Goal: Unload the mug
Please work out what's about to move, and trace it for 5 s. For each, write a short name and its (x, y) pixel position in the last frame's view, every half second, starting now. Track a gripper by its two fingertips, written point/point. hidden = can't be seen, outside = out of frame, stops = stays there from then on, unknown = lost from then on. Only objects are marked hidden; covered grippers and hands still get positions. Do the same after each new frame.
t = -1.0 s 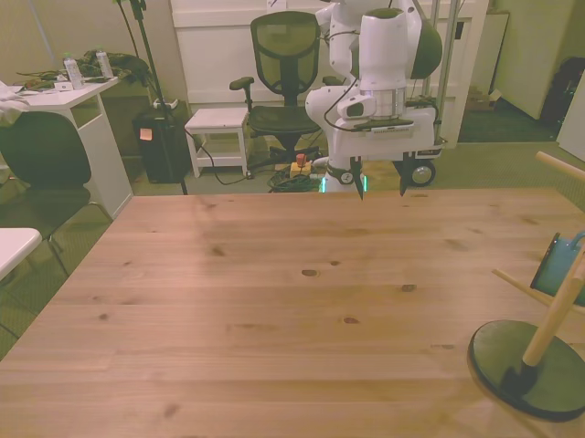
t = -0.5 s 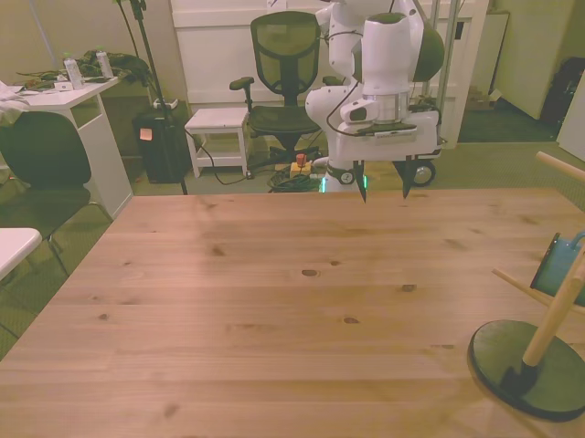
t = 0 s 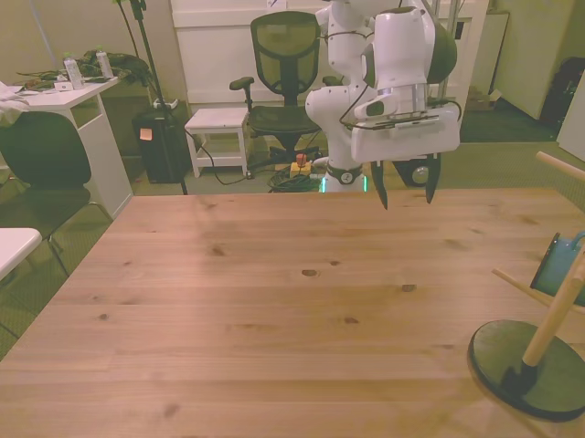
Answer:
gripper: (389, 205)/(428, 199) (429, 215)/(471, 204) (471, 227)/(513, 213) (474, 237)/(515, 223) (508, 244)/(544, 226) (539, 266)/(568, 242) (560, 278)/(583, 253) (559, 279)/(579, 258) (565, 271)/(577, 260) (574, 263)/(574, 263) (574, 261)/(574, 261)

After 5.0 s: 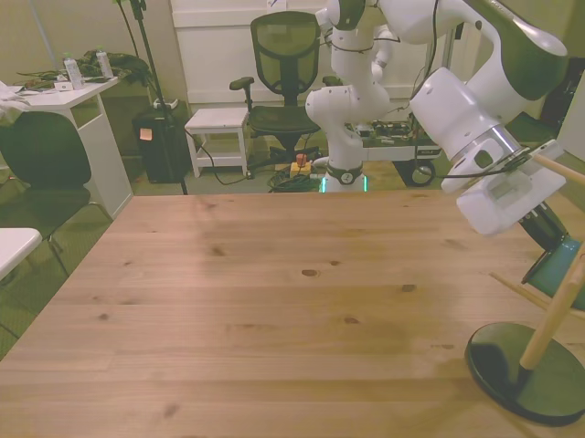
blue enamel mug: (561, 273) (559, 258) (558, 244) (535, 232) (479, 224) (424, 215) (414, 234) (406, 249) (405, 252) stops
gripper: (574, 261)/(574, 261) (571, 245)/(571, 245) (575, 233)/(575, 233) (563, 215)/(563, 215) (502, 204)/(502, 204) (445, 207)/(445, 207) (429, 223)/(429, 223) (427, 243)/(427, 243) (427, 248)/(427, 248) (423, 250)/(435, 247) (417, 252)/(445, 245)

